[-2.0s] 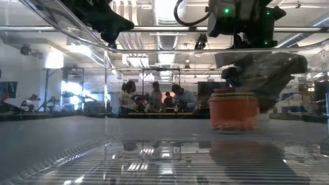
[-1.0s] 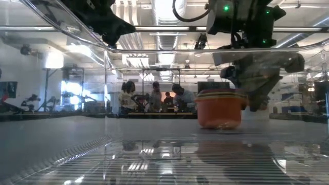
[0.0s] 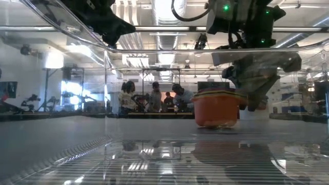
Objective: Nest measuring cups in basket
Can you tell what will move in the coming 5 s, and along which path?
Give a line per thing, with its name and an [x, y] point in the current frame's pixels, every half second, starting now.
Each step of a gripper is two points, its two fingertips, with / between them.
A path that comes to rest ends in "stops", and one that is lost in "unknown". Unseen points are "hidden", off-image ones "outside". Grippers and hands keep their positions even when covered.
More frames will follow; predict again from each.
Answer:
stack of nested colorful measuring cups: [219, 107] [219, 108] [218, 108] [216, 108] [211, 108] [209, 106] [210, 98] [211, 90] [209, 84] [198, 43] [181, 13]
robot's right gripper: [251, 108]/[244, 107] [253, 108]/[244, 107] [250, 104]/[239, 106] [242, 103]/[233, 106] [239, 104]/[233, 106] [239, 105]/[235, 106] [243, 98]/[239, 100] [241, 80]/[237, 84] [241, 81]/[237, 85] [238, 44]/[233, 53] outside

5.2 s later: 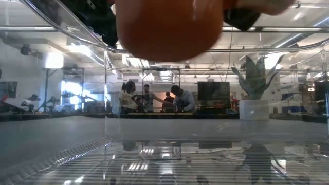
stack of nested colorful measuring cups: [174, 10] [191, 88] [194, 89] [197, 90] stops
robot's left gripper: [135, 31]/[135, 31] [135, 31]/[135, 31] [135, 31]/[135, 31] [134, 29]/[134, 29] outside [92, 10]/[92, 10] [84, 18]/[84, 18] [85, 41]/[85, 41] [86, 53]/[86, 53] stops
robot's right gripper: outside/[240, 10] [279, 62]/[259, 79] [290, 36]/[257, 69] outside outside outside outside [273, 12]/[273, 12] [275, 48]/[274, 48] [277, 52]/[277, 52] [277, 53]/[277, 53]

